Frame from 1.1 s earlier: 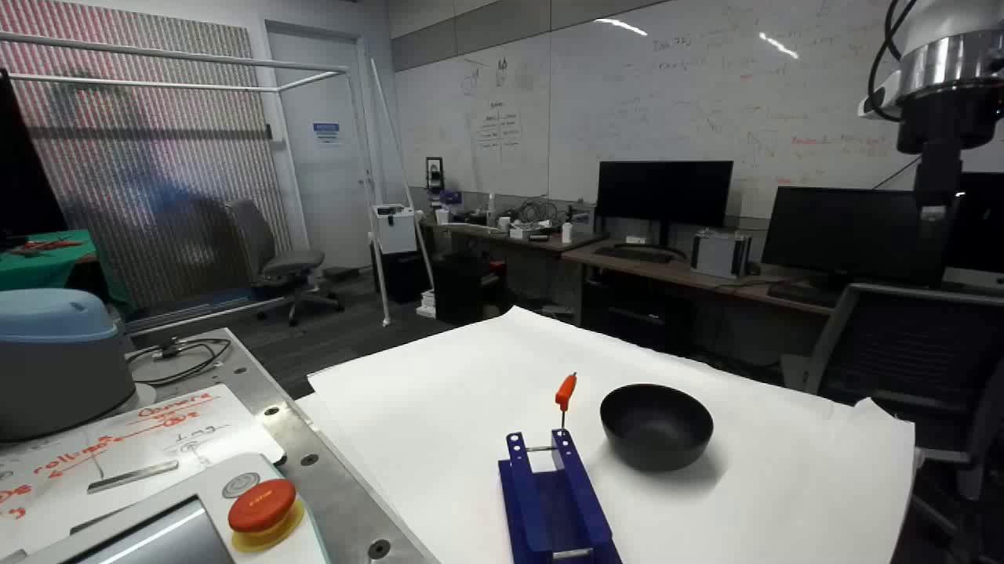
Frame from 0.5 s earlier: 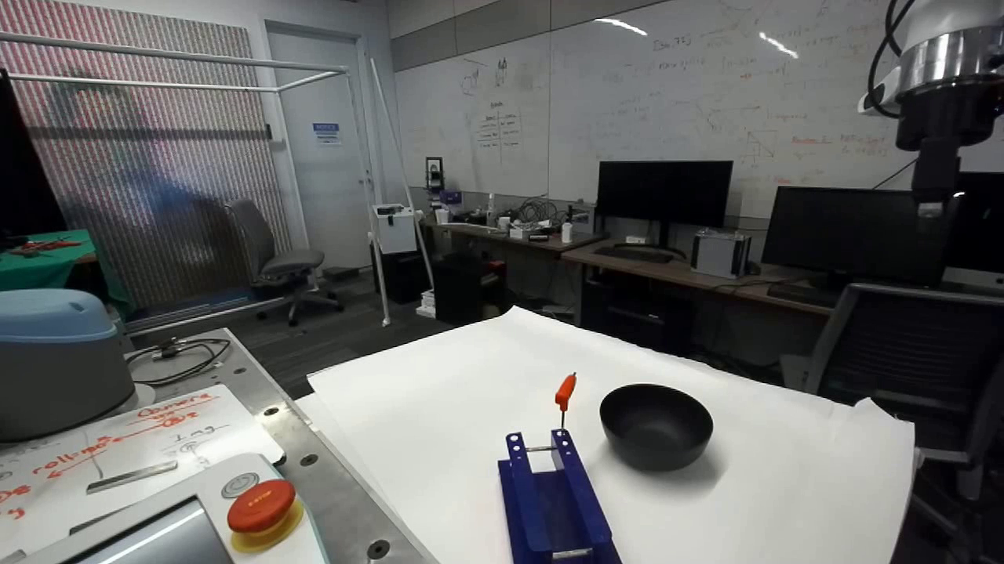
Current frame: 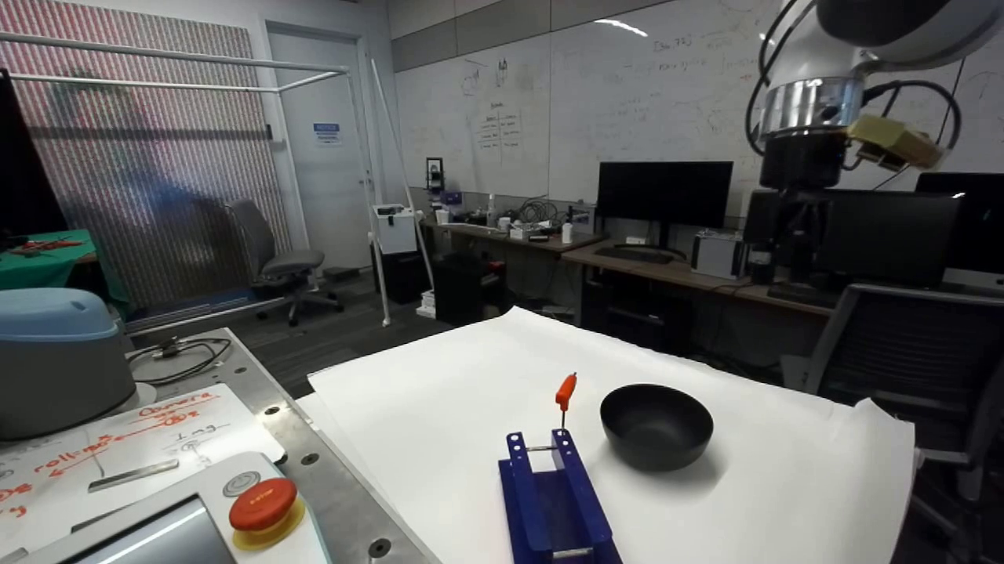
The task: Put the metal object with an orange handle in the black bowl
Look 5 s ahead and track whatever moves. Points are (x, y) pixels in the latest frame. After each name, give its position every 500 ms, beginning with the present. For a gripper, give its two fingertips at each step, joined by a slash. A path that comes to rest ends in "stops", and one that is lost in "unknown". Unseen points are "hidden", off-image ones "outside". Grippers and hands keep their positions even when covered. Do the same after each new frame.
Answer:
metal tool with orange handle: (565, 409) (565, 409) (565, 409) (565, 409) (569, 410) (578, 401) (611, 347) (678, 357) (658, 381) (637, 405) (620, 426)
gripper: (800, 283)/(767, 286) (702, 333)/(656, 345) (631, 354)/(582, 366) (604, 376)/(554, 389) (586, 395)/(558, 402) (578, 385)/(566, 387) (612, 315)/(600, 318) (679, 342)/(668, 347) (684, 377)/(659, 390) (685, 367)/(635, 385) (684, 353)/(642, 361)

